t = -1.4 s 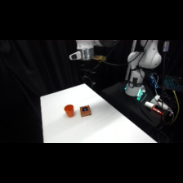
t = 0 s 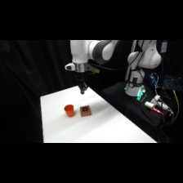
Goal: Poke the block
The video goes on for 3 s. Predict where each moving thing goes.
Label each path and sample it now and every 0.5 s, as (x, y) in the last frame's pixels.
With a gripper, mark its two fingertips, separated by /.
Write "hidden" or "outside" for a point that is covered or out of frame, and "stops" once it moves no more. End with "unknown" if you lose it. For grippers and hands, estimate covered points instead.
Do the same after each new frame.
black robot gripper: (82, 93)/(83, 94) (82, 96)/(83, 96) (83, 100)/(84, 100) (84, 104)/(85, 104) (85, 107)/(87, 107) (85, 109)/(86, 109) (84, 108)/(85, 108)

